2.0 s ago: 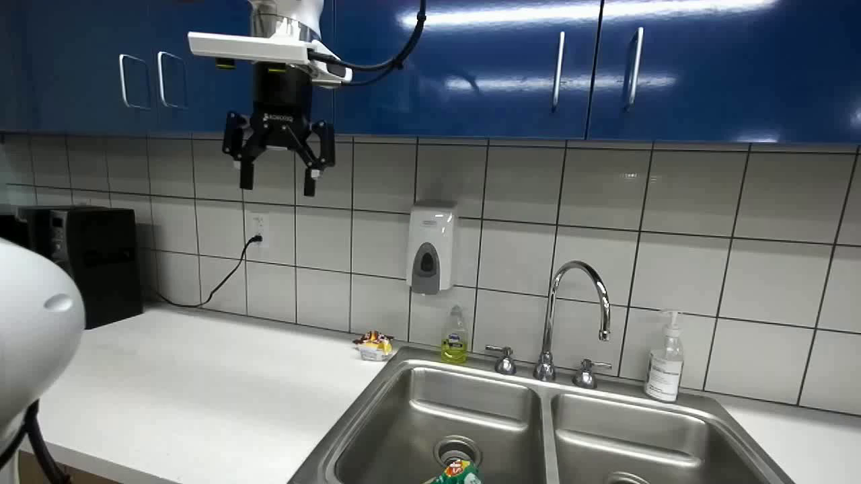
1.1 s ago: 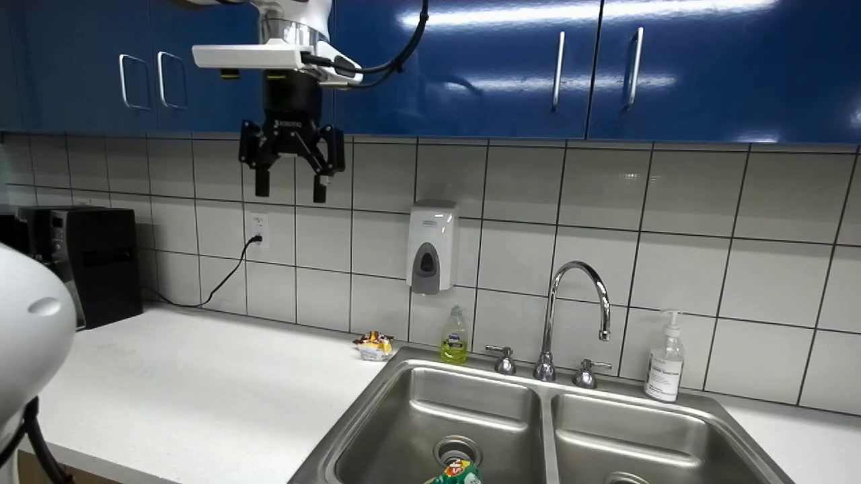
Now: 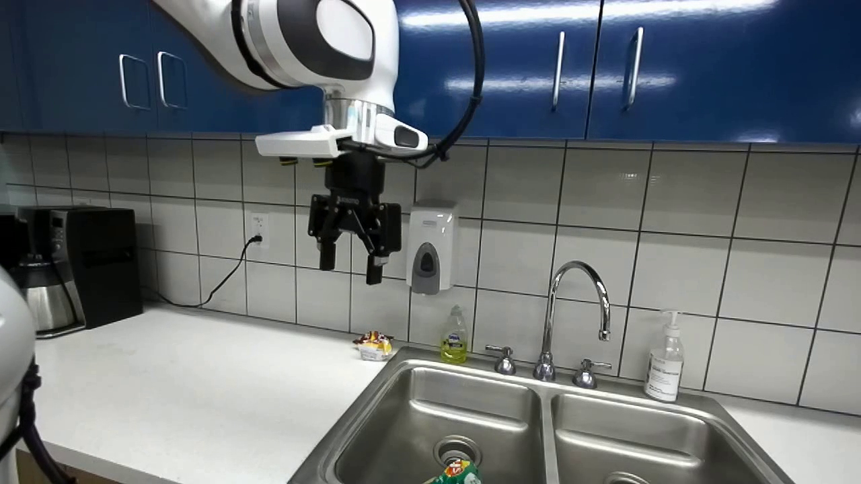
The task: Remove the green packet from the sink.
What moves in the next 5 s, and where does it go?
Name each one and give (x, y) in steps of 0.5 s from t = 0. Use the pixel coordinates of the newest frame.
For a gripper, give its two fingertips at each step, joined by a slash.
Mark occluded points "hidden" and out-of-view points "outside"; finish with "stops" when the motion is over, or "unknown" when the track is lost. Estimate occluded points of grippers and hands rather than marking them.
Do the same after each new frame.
gripper: (376, 283)/(329, 271) (408, 325)/(365, 311) (436, 362)/(393, 346) (457, 385)/(416, 370) (453, 417)/(415, 401) (455, 443)/(420, 424) (461, 463)/(428, 442) (466, 471)/(434, 450) (466, 471)/(434, 450) (461, 478)/(429, 457) (462, 483)/(430, 463)

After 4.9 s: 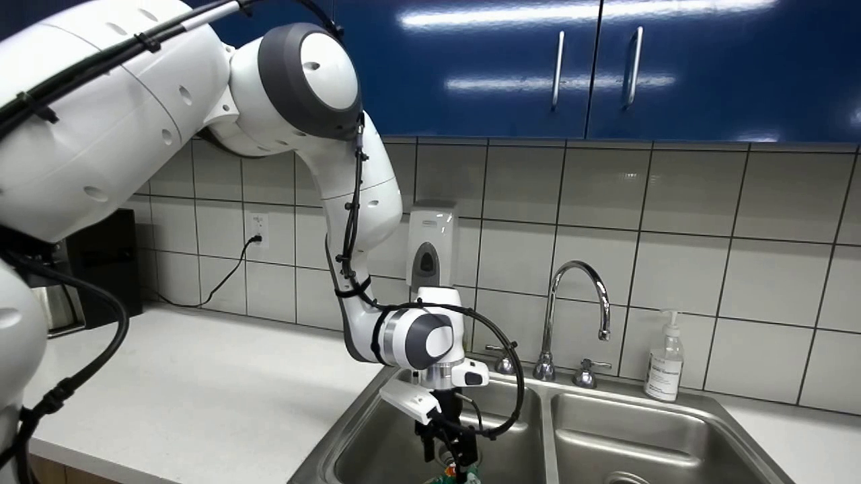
green snack packet: (455, 477) (455, 477) (456, 478) (456, 479) (452, 468) (446, 454) (424, 426) (386, 407) (332, 407) (300, 412) (289, 423)
gripper: (462, 482)/(430, 463) outside/(430, 467) outside/(439, 477) (446, 482)/(446, 482) (445, 477)/(445, 477) (444, 445)/(444, 445) (425, 415)/(425, 415) (386, 397)/(385, 397) (331, 395)/(331, 395) (300, 402)/(299, 402) (290, 412)/(290, 412)

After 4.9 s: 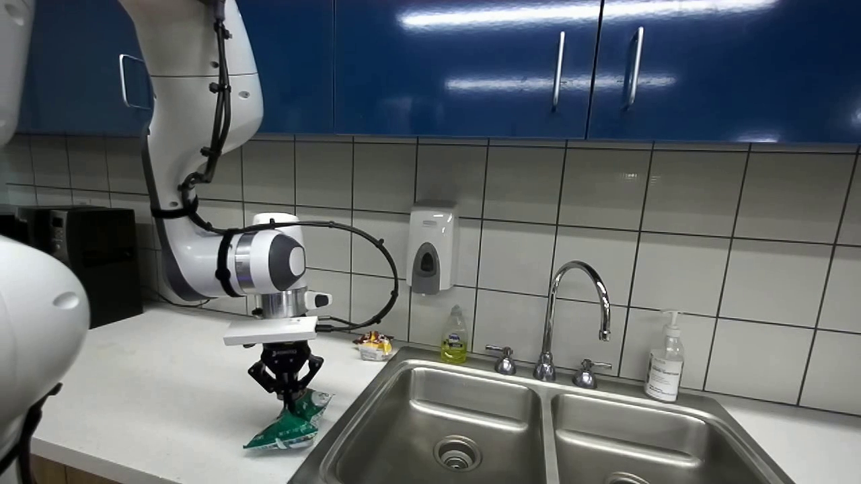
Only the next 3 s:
gripper: (291, 411)/(290, 411) (293, 414)/(287, 414) (308, 405)/(273, 410) (318, 385)/(270, 391) (322, 374)/(275, 374) (325, 376)/(278, 372) (312, 386)/(263, 380)

